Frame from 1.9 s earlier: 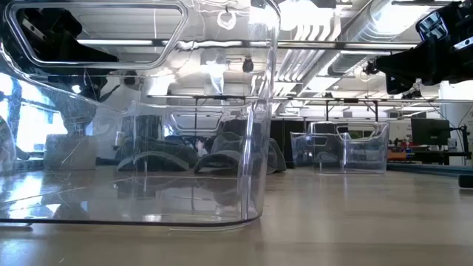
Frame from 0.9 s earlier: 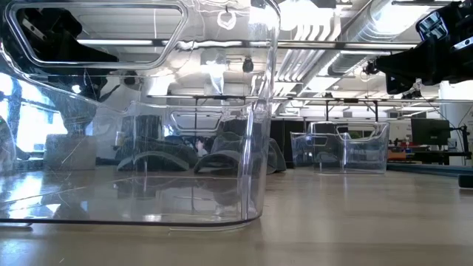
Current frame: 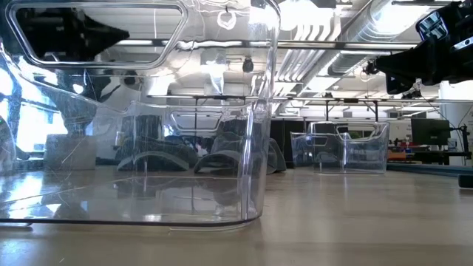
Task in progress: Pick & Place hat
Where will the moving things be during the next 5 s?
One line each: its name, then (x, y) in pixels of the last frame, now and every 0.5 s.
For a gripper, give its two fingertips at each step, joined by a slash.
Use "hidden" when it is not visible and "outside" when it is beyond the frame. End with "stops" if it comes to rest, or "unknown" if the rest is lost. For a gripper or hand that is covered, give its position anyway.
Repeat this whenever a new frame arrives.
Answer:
robot's left gripper: (134, 29)/(134, 28) (110, 36)/(110, 36) (1, 56)/outside outside outside outside outside outside outside outside outside
robot's right gripper: (376, 64)/(375, 65) (376, 64)/(375, 65) (376, 64)/(375, 64) (376, 63)/(375, 64) (376, 63)/(375, 64) (376, 63)/(375, 64) (376, 63)/(375, 64) (368, 64)/(367, 64) (372, 11)/(372, 12) outside outside

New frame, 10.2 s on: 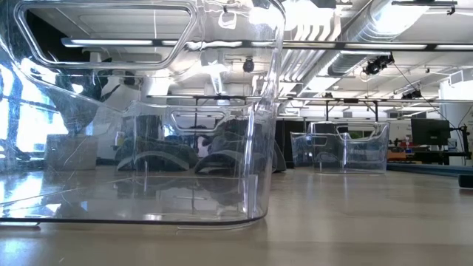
dark grey baseball cap: hidden hidden hidden hidden hidden hidden hidden (170, 20) (175, 59) (172, 76) (179, 87)
robot's left gripper: outside outside outside outside outside outside outside outside outside outside (129, 15)/outside

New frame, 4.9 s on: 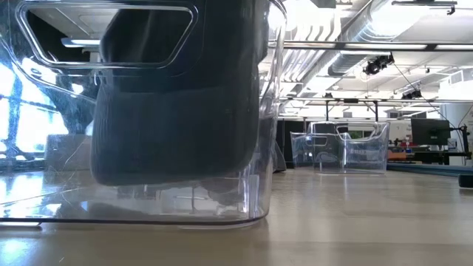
dark grey baseball cap: (179, 86) (179, 92) (179, 97) (177, 99) (176, 100) (174, 102) (166, 105) (159, 105) (150, 108) (145, 113) (146, 113)
clear plastic bin: (138, 112) (138, 112) (138, 112) (138, 112) (138, 112) (138, 112) (134, 112) (125, 112) (119, 112) stops
robot's left gripper: outside (96, 71)/(88, 62) (124, 72)/(124, 71) (140, 90)/(140, 89) (138, 92)/(138, 92) (138, 92)/(138, 91) (144, 83)/(144, 83) (143, 65)/(143, 64) (111, 83)/(111, 83) (127, 75)/(127, 75) (161, 26)/(160, 21)
robot's right gripper: outside outside/(192, 10) outside/(203, 16) outside/(202, 14) outside/(267, 5) (288, 65)/(289, 67) (235, 88)/(235, 88) (269, 80)/(269, 80) (228, 94)/(228, 94) (226, 111)/(226, 111) (248, 72)/(248, 72)

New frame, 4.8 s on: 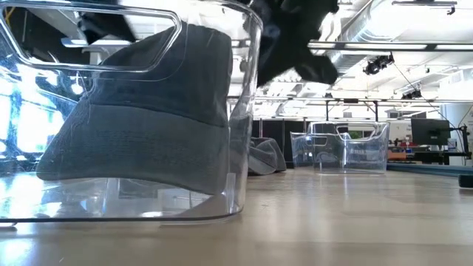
dark grey baseball cap: (146, 113) (146, 113) (145, 99) (148, 98) (149, 99) (149, 99) (149, 100) (153, 98) (172, 104) (176, 106) (178, 108)
clear plastic bin: (118, 112) (118, 112) (118, 112) (118, 112) (118, 112) (118, 112) (118, 112) (120, 112) (128, 111) (129, 111) (131, 111)
robot's left gripper: (142, 39)/(142, 38) (195, 58)/(191, 31) (171, 4)/outside outside (177, 15)/outside (150, 40)/(137, 11) (56, 38)/(47, 29) (104, 82)/(104, 82) (130, 109)/(130, 109) (102, 87)/(102, 86) (128, 105)/(127, 105)
robot's right gripper: (252, 86)/(252, 87) (249, 63)/(249, 64) (259, 26)/(259, 26) (255, 15)/(255, 15) (255, 11)/(255, 13) (256, 9)/(256, 11) (253, 15)/(254, 17) (251, 20)/(252, 22) (246, 15)/(247, 16) stops

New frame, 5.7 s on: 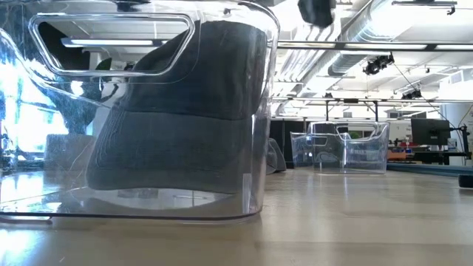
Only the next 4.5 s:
dark grey baseball cap: (182, 111) (182, 111) (182, 104) (181, 101) (180, 98) (181, 102) (180, 100) (179, 100) (182, 100) (192, 99)
clear plastic bin: (135, 111) (135, 111) (135, 111) (135, 111) (135, 111) (135, 111) (135, 111) (135, 111) (138, 111) (148, 110)
robot's left gripper: (145, 3)/(145, 3) outside outside outside outside outside outside (115, 37)/(114, 37) (121, 80)/(121, 80) (142, 74)/(142, 74)
robot's right gripper: (252, 7)/(252, 9) (222, 77)/(222, 77) (185, 43)/(185, 43) (189, 57)/(189, 58) (172, 14)/(172, 14) (176, 59)/(176, 60) (190, 36)/(190, 37) (192, 7)/(192, 8) (175, 18)/(175, 18) outside

